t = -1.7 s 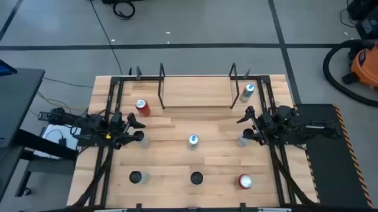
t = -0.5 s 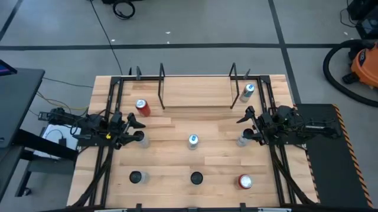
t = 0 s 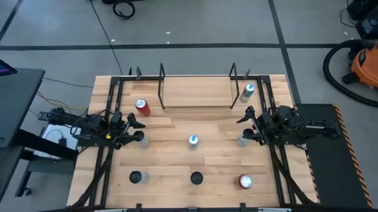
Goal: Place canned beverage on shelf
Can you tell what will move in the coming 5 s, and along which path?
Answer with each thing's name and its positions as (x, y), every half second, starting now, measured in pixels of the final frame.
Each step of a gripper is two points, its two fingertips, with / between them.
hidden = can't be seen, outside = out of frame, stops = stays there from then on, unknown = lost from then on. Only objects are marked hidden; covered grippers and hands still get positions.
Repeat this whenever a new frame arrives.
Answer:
robot's left gripper: (145, 127)/(140, 137) (145, 127)/(140, 137) (145, 126)/(139, 136) (144, 125)/(138, 136) (143, 117)/(141, 129) (141, 107)/(142, 117) (141, 106)/(144, 116) (137, 99)/(142, 107) (142, 104)/(144, 111) stops
robot's right gripper: (242, 136)/(236, 122) (242, 136)/(236, 122) (242, 136)/(236, 122) (239, 130)/(236, 116) (238, 129)/(236, 114) (243, 124)/(242, 108) (244, 102)/(252, 89) (241, 100)/(250, 87) (244, 104)/(249, 90) (245, 108)/(250, 93) (245, 104)/(250, 91)

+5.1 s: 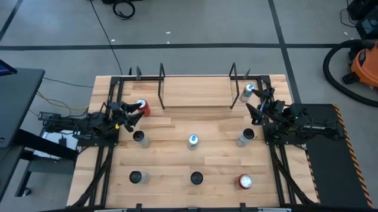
robot's left gripper: (142, 104)/(144, 112) (142, 104)/(144, 112) (141, 103)/(144, 111) (136, 97)/(138, 105) (135, 97)/(137, 104) (135, 97)/(138, 105) (132, 94)/(135, 103) (130, 92)/(135, 102) (137, 95)/(141, 106) stops
robot's right gripper: (246, 102)/(251, 89) (248, 100)/(253, 87) (248, 96)/(255, 83) (242, 98)/(249, 86) (244, 95)/(252, 85) (242, 94)/(252, 85) (243, 90)/(254, 83) (245, 86)/(257, 84) (245, 88)/(257, 86) stops

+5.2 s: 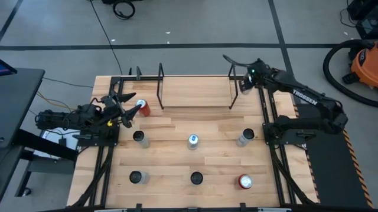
silver and teal can: (248, 86) (250, 62) (228, 57) (225, 63) (223, 71) (222, 76) stops
robot's right gripper: (246, 81)/(255, 79) (248, 57)/(258, 56) (228, 53)/(237, 51) (221, 61)/(230, 58) (219, 70)/(227, 66) (220, 72)/(230, 71) (217, 74)/(226, 72) stops

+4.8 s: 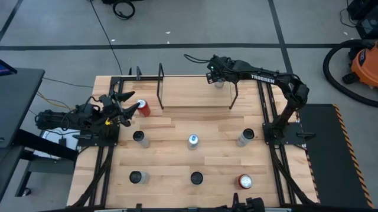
robot's right gripper: (216, 75)/(227, 72) (216, 73)/(227, 70) (216, 75)/(225, 70) (213, 70)/(223, 64) (197, 82)/(201, 75) (192, 110)/(190, 99) (196, 139)/(190, 127) (196, 145)/(189, 133) stops

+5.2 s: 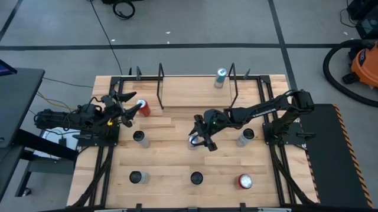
silver and blue can: (193, 142) (193, 142) (196, 136) (198, 131) (207, 115) (220, 97) stops
robot's right gripper: (194, 146)/(189, 135) (194, 145)/(190, 135) (193, 145)/(190, 135) (194, 142)/(191, 132) (204, 118)/(204, 108) (219, 95)/(225, 87) (221, 92)/(227, 85) (218, 92)/(224, 85) (218, 93)/(223, 86) (217, 93)/(224, 84) (217, 87)/(222, 77)

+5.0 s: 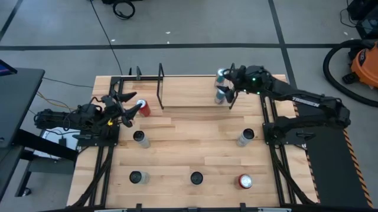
clear bottle with black cap: (245, 138) (245, 138) (245, 138) (245, 138) (245, 138) (245, 138) (245, 138) (245, 138) (229, 117) (221, 99) (213, 81)
robot's right gripper: (217, 87)/(222, 77) (238, 108)/(242, 98) (246, 125)/(251, 118) (247, 138)/(255, 131) (245, 140)/(255, 133) (242, 136)/(253, 130) (244, 138)/(255, 131) (245, 138)/(253, 132) (234, 116)/(241, 110) (221, 84)/(227, 77) (210, 69)/(215, 61)

